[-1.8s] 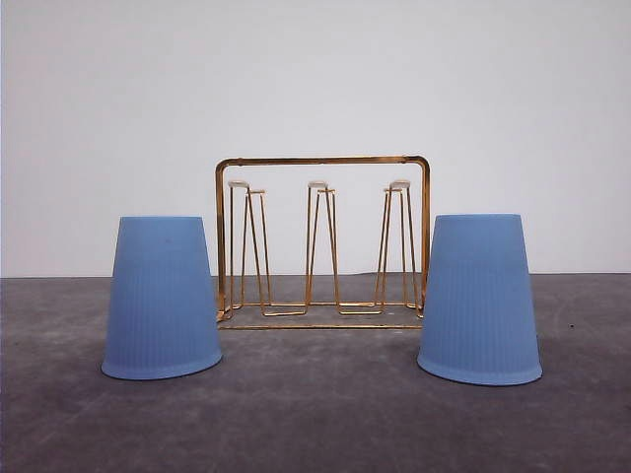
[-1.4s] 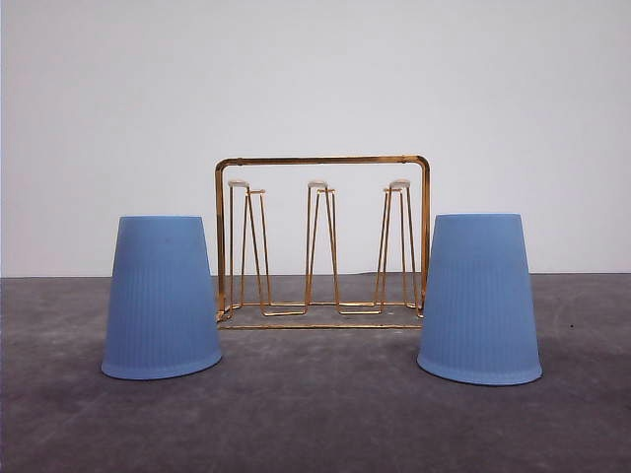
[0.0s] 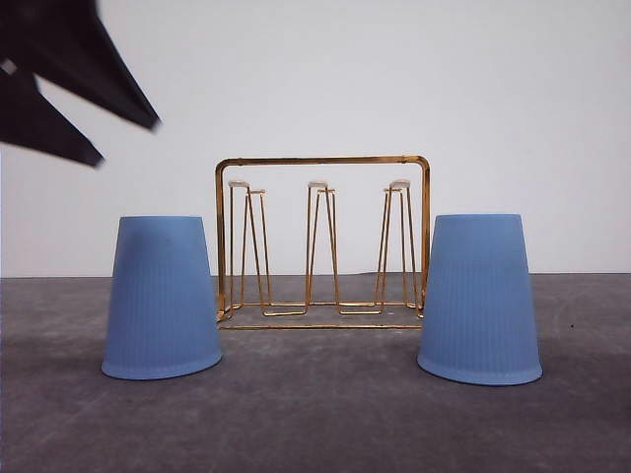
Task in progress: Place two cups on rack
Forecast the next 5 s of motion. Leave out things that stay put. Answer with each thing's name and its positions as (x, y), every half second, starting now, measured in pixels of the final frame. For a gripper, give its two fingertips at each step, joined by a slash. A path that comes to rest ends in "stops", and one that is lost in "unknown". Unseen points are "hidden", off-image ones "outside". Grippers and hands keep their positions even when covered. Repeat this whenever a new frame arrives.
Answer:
blue ribbed cup: (162, 301) (163, 301) (170, 222) (179, 139) (195, 114) (227, 209) (236, 235) (235, 235) (232, 235) stops
blue ribbed cup: (479, 303) (479, 303) (479, 303) (479, 303) (479, 303) (479, 303) (479, 303) (479, 303) (479, 303) (479, 303) (482, 216)
left gripper: (158, 126)/(101, 163) (210, 240)/(145, 252) (216, 181)/(153, 195) (218, 110)/(157, 127) (230, 94)/(171, 112) (260, 191)/(203, 203) (242, 176)/(186, 190) (190, 159)/(143, 171) (126, 177)/(92, 182) (62, 194)/(41, 192) (44, 199)/(28, 195)
right gripper: outside outside outside outside outside outside outside outside outside (427, 273)/(498, 282) (432, 196)/(502, 208)

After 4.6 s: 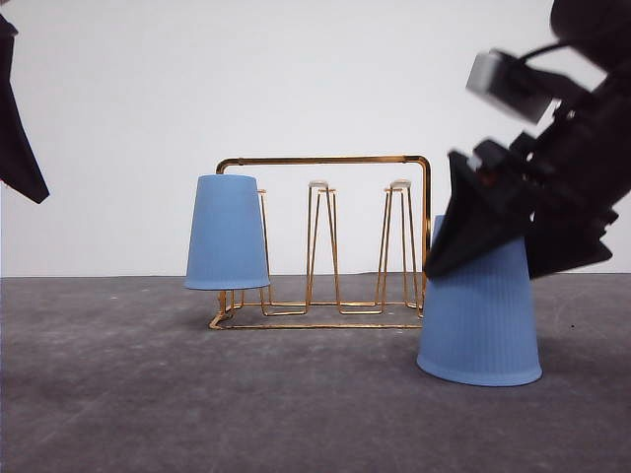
blue ribbed cup: (479, 303) (483, 185) (415, 91) (398, 221) (398, 234) stops
left gripper: (44, 199)/(28, 195) (44, 199)/(28, 195) (40, 202)/(25, 197) (40, 202)/(25, 197) (46, 197)/(31, 193) (47, 196)/(32, 192) (41, 192)/(26, 193) (36, 188)/(22, 193) (36, 188)/(22, 193) outside outside
right gripper: (427, 273)/(498, 282) (434, 169)/(504, 181) (380, 76)/(439, 91) (362, 211)/(419, 217) (384, 169)/(450, 183) (445, 161)/(514, 186) (507, 175)/(542, 190) (552, 186)/(562, 193) stops

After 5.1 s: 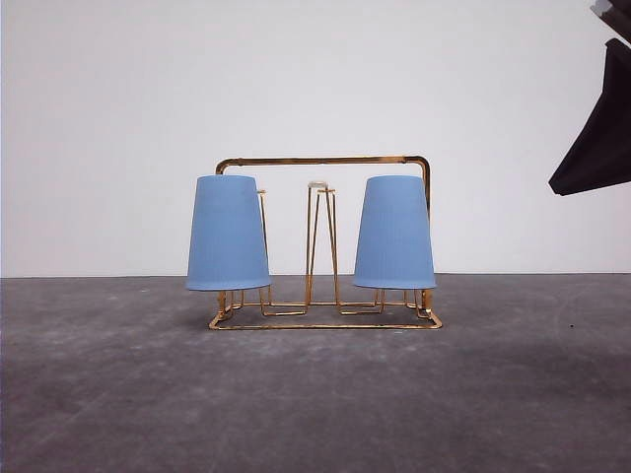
right gripper: (552, 186)/(562, 193) (575, 172)/(585, 180) outside outside outside outside outside outside outside outside outside

